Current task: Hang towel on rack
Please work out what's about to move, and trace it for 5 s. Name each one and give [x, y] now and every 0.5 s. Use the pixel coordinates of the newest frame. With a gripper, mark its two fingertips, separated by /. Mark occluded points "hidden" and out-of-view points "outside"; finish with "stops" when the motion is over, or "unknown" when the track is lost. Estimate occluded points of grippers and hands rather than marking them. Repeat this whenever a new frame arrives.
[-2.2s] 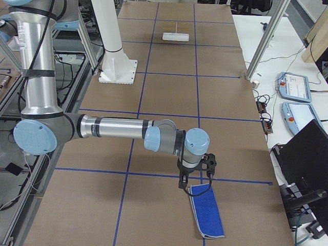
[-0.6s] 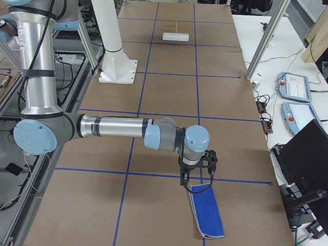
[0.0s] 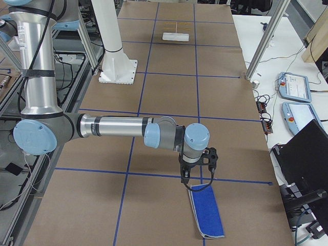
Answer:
robot's right gripper: [185, 159]/[184, 178] [184, 156]/[183, 175] [186, 162]/[185, 181] [197, 167]/[198, 185] [205, 172]/[209, 188] [202, 170]/[206, 185] [200, 173]/[204, 188] [199, 175]/[203, 190] [199, 179]/[203, 193] [199, 182]/[202, 194] [200, 185]/[202, 193]

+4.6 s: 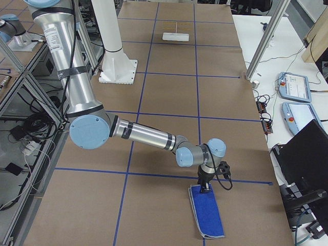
blue towel: [207, 211] [207, 211] [207, 210] [215, 192] [224, 174] [227, 152] [216, 123] [205, 94] [194, 69] [185, 59] [185, 55]
robot's left gripper: outside/[192, 2] outside/[192, 2] outside/[193, 2] outside/[193, 2] outside/[194, 1] outside/[199, 2] [205, 3]/[208, 6] [206, 15]/[211, 16] [204, 23]/[212, 24] [197, 34]/[205, 35] [188, 42]/[197, 44]
robot's right gripper: [199, 182]/[202, 194] [200, 185]/[202, 192] [202, 186]/[203, 190] [209, 185]/[209, 186] [225, 167]/[225, 168] [232, 128]/[232, 128] [222, 84]/[222, 84] [210, 64]/[210, 64] [193, 51]/[193, 51] [186, 42]/[186, 42] [186, 37]/[186, 37]

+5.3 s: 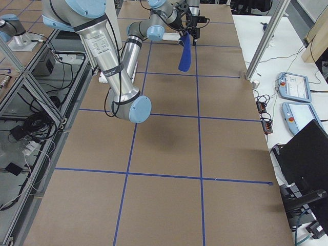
blue towel: [185, 53] [184, 53] [183, 53] [183, 53] [184, 50] [185, 46] [184, 40] [184, 33] [182, 29] [180, 27] [177, 25]
robot's left gripper: [185, 45]/[194, 47] [183, 48]/[190, 50] [183, 50]/[189, 51] [186, 51]/[186, 51] [189, 47]/[189, 47] [189, 41]/[189, 41] [187, 35]/[188, 35] [186, 32]/[187, 32] [187, 28]/[187, 28] [184, 26]/[184, 26] [181, 24]/[181, 25]
robot's right gripper: [186, 35]/[186, 35] [186, 33]/[186, 33] [186, 33]/[186, 33] [187, 35]/[187, 35] [185, 39]/[187, 43] [183, 47]/[186, 59] [190, 57]/[193, 68] [203, 73]/[207, 82] [214, 92]/[222, 101] [219, 104]/[229, 115] [218, 111]/[229, 122]

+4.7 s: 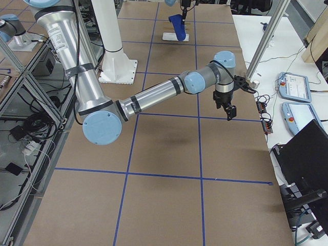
robot's left gripper: [183, 26]/[183, 26] [181, 23]/[180, 23] [181, 21]/[180, 21] [181, 21]/[181, 21] [185, 18]/[183, 20] [190, 7]/[189, 9] outside outside/[187, 1] stops
robot's right gripper: [219, 109]/[229, 119] [218, 111]/[228, 123] [217, 112]/[227, 123] [217, 112]/[227, 123] [214, 113]/[223, 125] [205, 127]/[212, 142] [195, 150]/[200, 166] [189, 156]/[190, 174] [183, 160]/[182, 179] stops

